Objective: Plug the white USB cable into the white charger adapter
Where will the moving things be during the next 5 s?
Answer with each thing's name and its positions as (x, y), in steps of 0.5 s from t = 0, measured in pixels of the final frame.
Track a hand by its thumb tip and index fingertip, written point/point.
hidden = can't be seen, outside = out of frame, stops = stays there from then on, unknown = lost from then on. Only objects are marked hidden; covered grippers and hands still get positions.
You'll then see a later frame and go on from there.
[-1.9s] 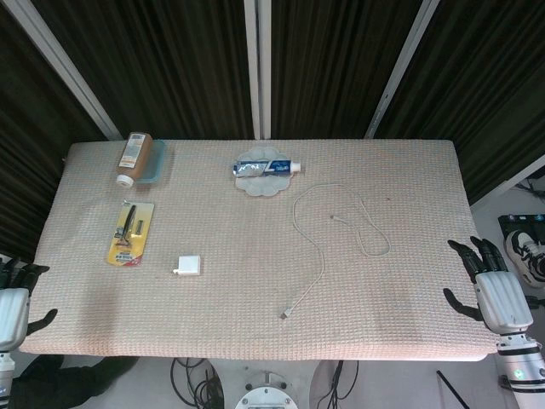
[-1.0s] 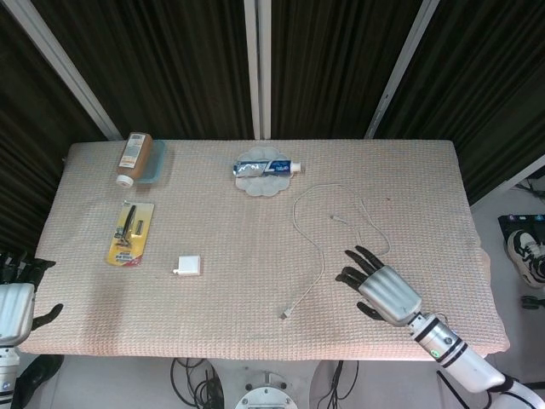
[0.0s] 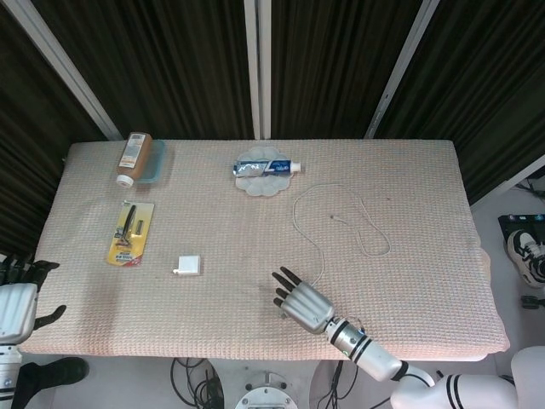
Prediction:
white USB cable: (334, 233) (334, 233) (334, 233) (335, 233) (337, 231) (343, 227) (351, 223) stops
left robot hand: (65, 307)/(59, 265) (65, 306)/(60, 264) (66, 306)/(60, 265) (66, 306)/(60, 264) (83, 295)/(83, 254) (129, 281)/(140, 243) (164, 281)/(177, 245) (182, 280)/(193, 250) (185, 278)/(194, 253) (187, 277)/(196, 254) (194, 274)/(200, 249)
right robot hand: (285, 312)/(275, 302) (286, 313)/(276, 304) (286, 314)/(276, 304) (288, 313)/(277, 302) (299, 302)/(290, 292) (326, 281)/(319, 271) (357, 258)/(352, 249) (369, 253)/(365, 244) (370, 254)/(366, 245) (371, 255)/(367, 246) (365, 254)/(361, 245)

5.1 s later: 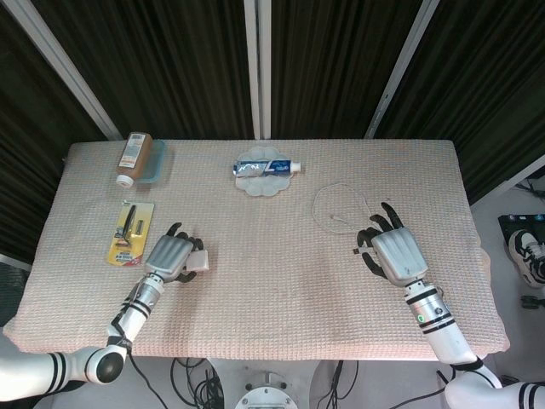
white charger adapter: (196, 261) (201, 246) (207, 234) (215, 230) (221, 229) (223, 229) stops
white USB cable: (353, 222) (340, 218) (331, 216) (327, 216) stops
left robot hand: (195, 273)/(201, 249) (199, 260)/(205, 234) (206, 248)/(210, 222) (215, 244)/(219, 218) (222, 244)/(225, 217) (225, 245)/(229, 218) stops
right robot hand: (364, 254)/(360, 245) (297, 249)/(293, 240) (264, 236)/(260, 228) (252, 231)/(249, 222) (248, 231)/(245, 222) (246, 232)/(244, 223) (245, 234)/(242, 225) (244, 234)/(241, 225) (242, 234)/(240, 226) (246, 239)/(240, 219) (248, 235)/(245, 225)

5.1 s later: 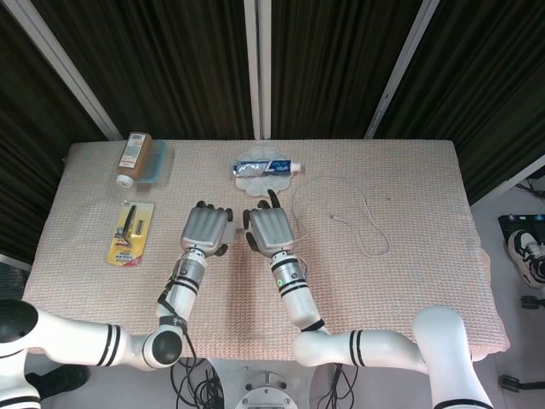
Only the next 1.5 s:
white charger adapter: (224, 232) (224, 232) (218, 235) (211, 244)
left robot hand: (226, 245)/(230, 220) (226, 246)/(231, 220) (219, 248)/(223, 223) (206, 255)/(210, 224)
right robot hand: (248, 233)/(246, 227) (247, 233)/(246, 228) (264, 240)/(258, 207) (311, 240)/(306, 186)

